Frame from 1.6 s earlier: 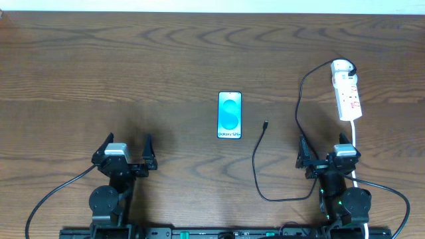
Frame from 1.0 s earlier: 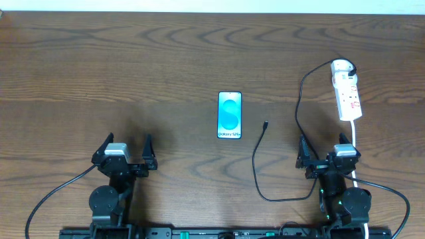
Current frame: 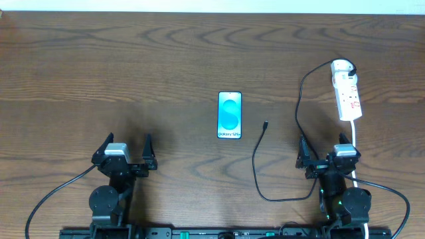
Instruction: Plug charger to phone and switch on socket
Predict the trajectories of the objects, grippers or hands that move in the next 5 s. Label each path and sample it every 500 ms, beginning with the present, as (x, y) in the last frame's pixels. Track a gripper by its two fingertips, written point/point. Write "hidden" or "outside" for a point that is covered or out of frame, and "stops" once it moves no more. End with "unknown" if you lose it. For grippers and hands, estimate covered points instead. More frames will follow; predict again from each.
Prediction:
robot's left gripper: (113, 134)/(148, 137) (113, 135)/(148, 137) (113, 135)/(148, 137) (113, 134)/(148, 137) (113, 134)/(148, 137) (122, 125)/(159, 136) (117, 111)/(155, 119) (147, 117)/(176, 118) (151, 115)/(187, 113) (186, 105)/(221, 105) (194, 100)/(228, 99)

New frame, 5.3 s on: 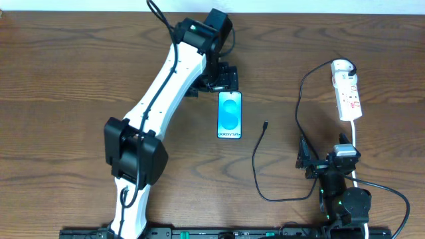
robot's left gripper: (200, 94)/(233, 92) (212, 102)/(243, 101) (216, 102)/(247, 102) (216, 101)/(246, 102) (215, 106)/(244, 107) (217, 105)/(247, 106) (217, 105)/(246, 107) (216, 108)/(245, 109) (215, 111)/(243, 112) (216, 112)/(245, 113) (218, 113)/(246, 114)

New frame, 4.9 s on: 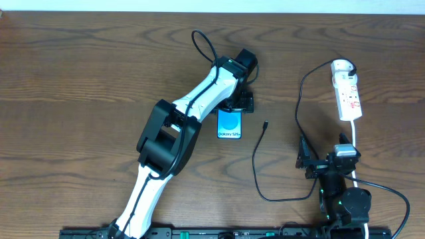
robot's left gripper: (218, 113)/(246, 113) (218, 113)/(247, 114) (220, 114)/(249, 116) (220, 114)/(248, 116) (221, 115)/(246, 116) (221, 115)/(246, 116) (221, 116)/(244, 117) (221, 116)/(244, 118) (220, 119)/(243, 120) (222, 120)/(246, 121) (223, 122)/(246, 122)

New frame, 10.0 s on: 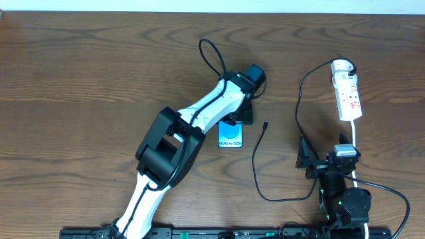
blue-screen smartphone: (230, 123) (232, 126) (235, 116) (238, 106) (239, 95) (230, 84) (226, 82) (222, 80) stops
robot's left gripper: (220, 122)/(243, 124) (223, 126)/(245, 125) (236, 126)/(256, 117) (242, 109)/(251, 89) (233, 103)/(241, 80) (226, 93)/(233, 69) (219, 89)/(225, 64) stops
robot's right gripper: (301, 137)/(338, 134) (301, 137)/(338, 134) (301, 137)/(338, 134) (301, 137)/(338, 134) (301, 137)/(338, 134) (301, 137)/(338, 134) (301, 137)/(338, 134) (288, 141)/(317, 131) (283, 143)/(311, 132) (270, 133)/(292, 123) (255, 127)/(276, 118)

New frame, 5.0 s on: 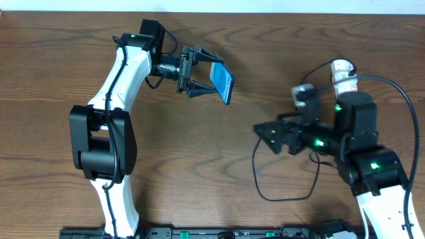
blue-screen smartphone: (222, 80) (222, 80) (222, 80) (222, 80) (222, 80) (220, 78) (231, 70) (236, 68) (236, 74) (234, 80) (230, 77)
robot's right gripper: (255, 127)/(276, 118) (216, 102)/(248, 93) (218, 86)/(238, 84) (216, 83)/(228, 82) (220, 82)/(225, 81) (224, 81)/(224, 81) (233, 74)/(233, 74) (236, 73)/(236, 73) (235, 76)/(235, 76) (233, 83)/(233, 83) (229, 78)/(229, 78)

